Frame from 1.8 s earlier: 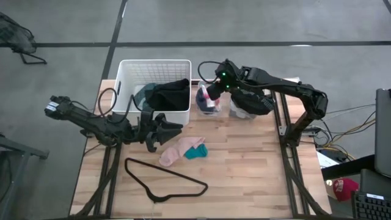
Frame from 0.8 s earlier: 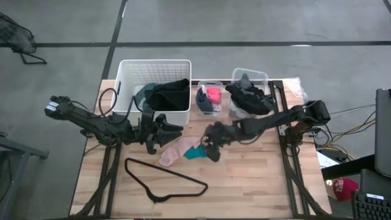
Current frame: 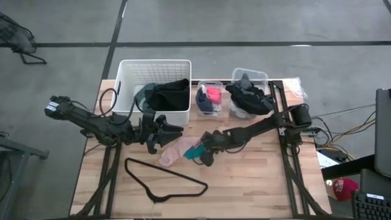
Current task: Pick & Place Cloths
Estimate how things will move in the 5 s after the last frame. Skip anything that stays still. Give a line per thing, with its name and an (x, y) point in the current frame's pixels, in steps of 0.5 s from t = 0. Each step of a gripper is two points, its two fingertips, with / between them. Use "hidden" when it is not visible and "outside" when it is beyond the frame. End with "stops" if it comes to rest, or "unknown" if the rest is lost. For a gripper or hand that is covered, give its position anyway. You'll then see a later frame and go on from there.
teal sock: (196, 152) (195, 152) (200, 116) (202, 106) (204, 97) (210, 99) (214, 102) stops
light pink sock: (180, 150) (180, 150) (180, 150) (180, 150) (180, 150) (180, 150) (180, 150) (180, 150) (180, 151) (180, 152) (192, 130)
robot's right gripper: (199, 156)/(204, 147) (200, 155)/(200, 154) (206, 123)/(206, 123) (213, 92)/(213, 92) (209, 98)/(213, 95) (205, 108)/(213, 102) (192, 143)/(195, 133) (192, 151)/(195, 143) (195, 150)/(196, 148) (197, 149)/(197, 149) (209, 108)/(209, 108)

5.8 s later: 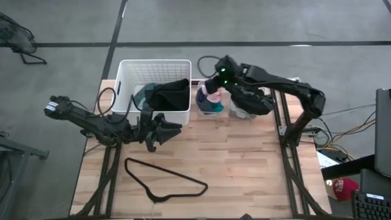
robot's left gripper: (182, 126)/(181, 130) (183, 128)/(182, 132) (178, 131)/(178, 131) (154, 129)/(154, 130) (141, 126)/(141, 126) (141, 150)/(141, 150) (148, 156)/(148, 157) stops
robot's right gripper: (212, 81)/(212, 81) (207, 95)/(210, 94) (211, 98)/(212, 97) (230, 107)/(230, 107) (250, 113)/(250, 113) (249, 132)/(249, 132) (253, 134)/(253, 134) (257, 133)/(257, 133) (255, 134)/(255, 134) (250, 144)/(250, 144) (249, 145)/(249, 145)

